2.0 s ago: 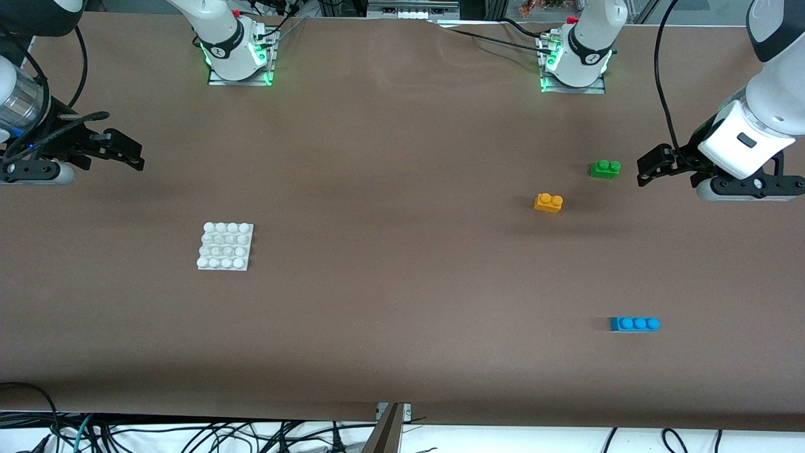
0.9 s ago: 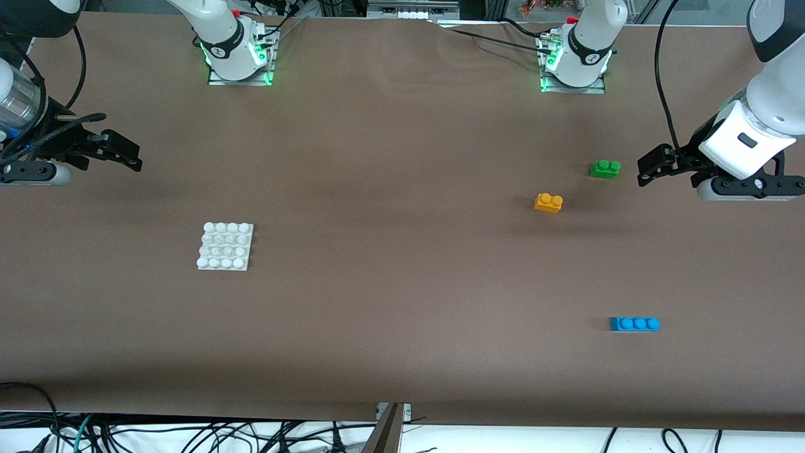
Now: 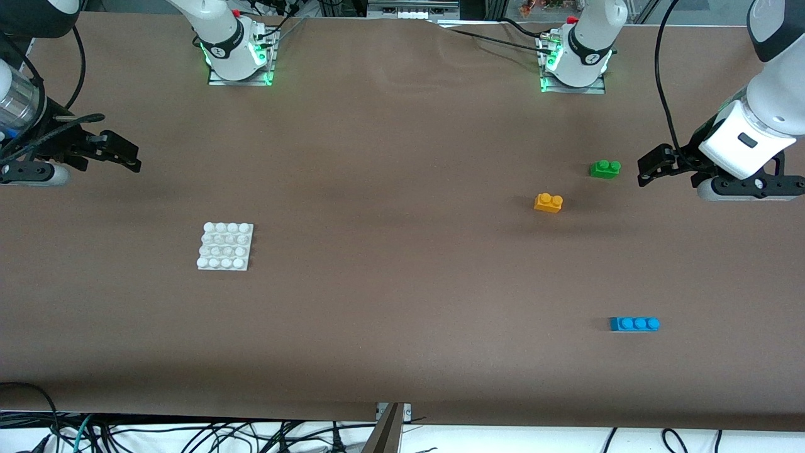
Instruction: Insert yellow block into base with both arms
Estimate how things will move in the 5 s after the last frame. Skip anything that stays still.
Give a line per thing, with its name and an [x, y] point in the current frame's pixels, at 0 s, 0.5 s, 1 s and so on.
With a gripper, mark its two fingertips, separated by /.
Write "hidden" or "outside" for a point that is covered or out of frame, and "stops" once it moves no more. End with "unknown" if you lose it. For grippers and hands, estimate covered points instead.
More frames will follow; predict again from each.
robot's right gripper: [89, 166]/[136, 167] [87, 167]/[134, 168] [85, 169]/[132, 171] [91, 174]/[137, 175] [138, 214]/[178, 215] [169, 228]/[204, 230] [177, 237]/[209, 239] [181, 239]/[212, 242] [190, 244]/[221, 247] [196, 246]/[220, 249] [209, 251]/[231, 252]

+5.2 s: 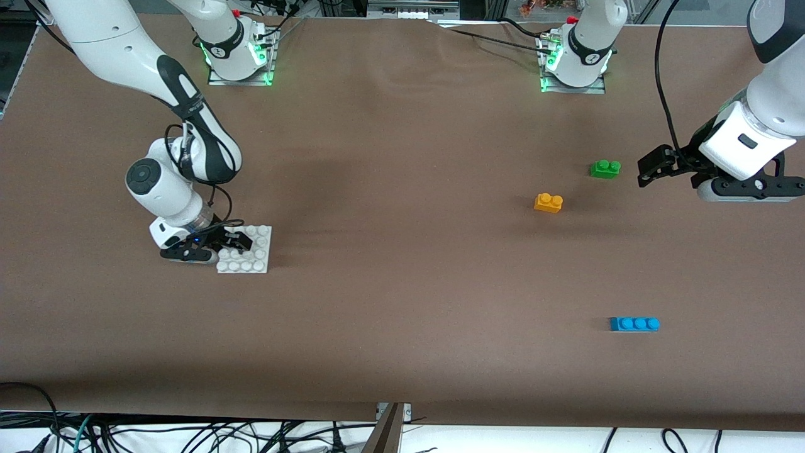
white studded base plate: [244, 249] [285, 245] [326, 241] [365, 237] [389, 232] [410, 227] [417, 220] [423, 213] stops
robot's right gripper: [220, 250]/[242, 252] [263, 247]/[284, 250] [307, 242]/[329, 244] [343, 235]/[365, 235] [368, 232]/[390, 232] [389, 224]/[412, 223] [403, 212]/[425, 210] [399, 217]/[424, 214] [392, 222]/[419, 221] [327, 231]/[365, 234] [225, 218]/[269, 221]

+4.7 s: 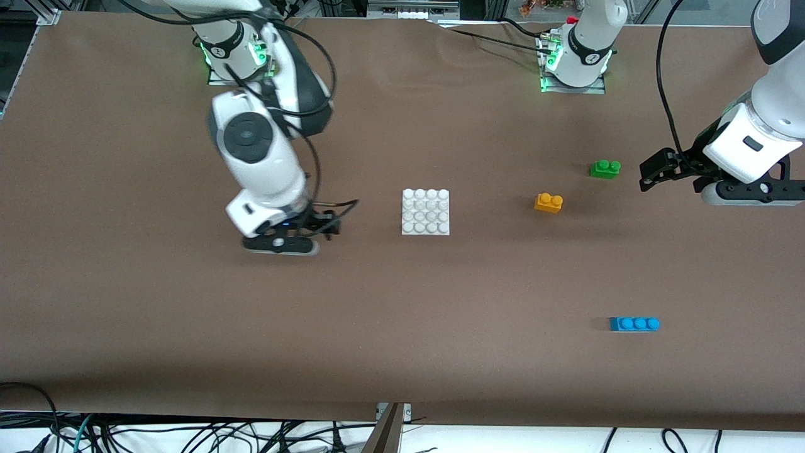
robot's left gripper: [643, 186]/[693, 186] [643, 186]/[693, 186] [643, 186]/[692, 186] [637, 185]/[686, 186] [617, 176]/[664, 178] [598, 182]/[641, 189] [559, 189]/[596, 197] [545, 191]/[578, 198] [533, 199]/[565, 206] stops
robot's right gripper: [284, 232]/[324, 235] [195, 198]/[240, 201] [125, 157]/[170, 158] [117, 154]/[163, 154] [113, 154]/[159, 155] [107, 156]/[154, 157] [100, 161]/[147, 162] stops

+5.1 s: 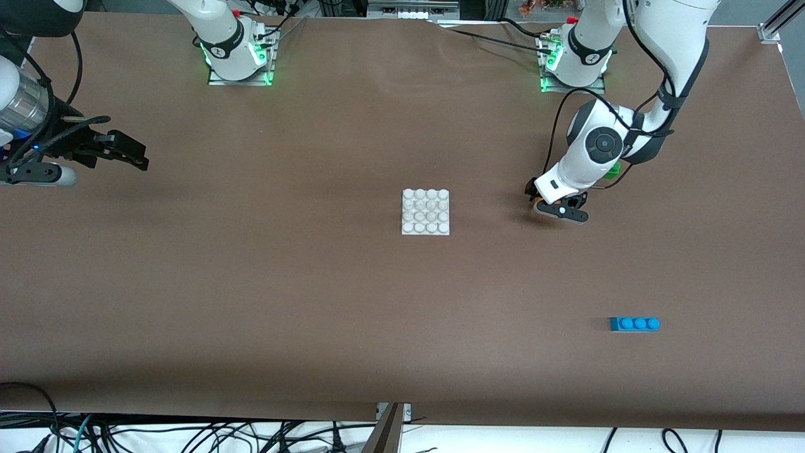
yellow block: [548, 203] [548, 203] hidden hidden hidden hidden [430, 199] stops
robot's left gripper: [532, 197]/[562, 205] [535, 200]/[557, 206] [545, 201]/[568, 207] [534, 199]/[560, 202] [469, 190]/[495, 191] [425, 191]/[450, 192] [417, 196]/[440, 196] [418, 198]/[441, 198] stops

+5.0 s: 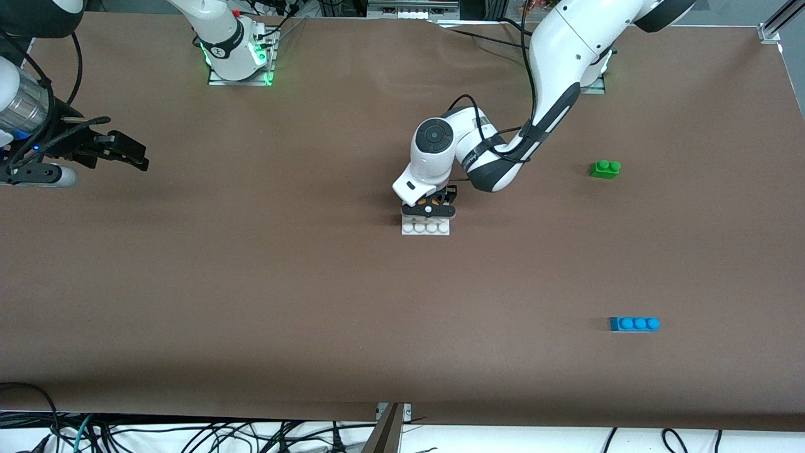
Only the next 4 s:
robot's left gripper: [415, 201]/[438, 202] [415, 200]/[438, 200] [411, 200]/[442, 201] [415, 190]/[450, 188] [500, 188]/[545, 182] [598, 208]/[646, 204] [659, 199]/[707, 198] [646, 176]/[694, 175] [644, 172]/[691, 171]

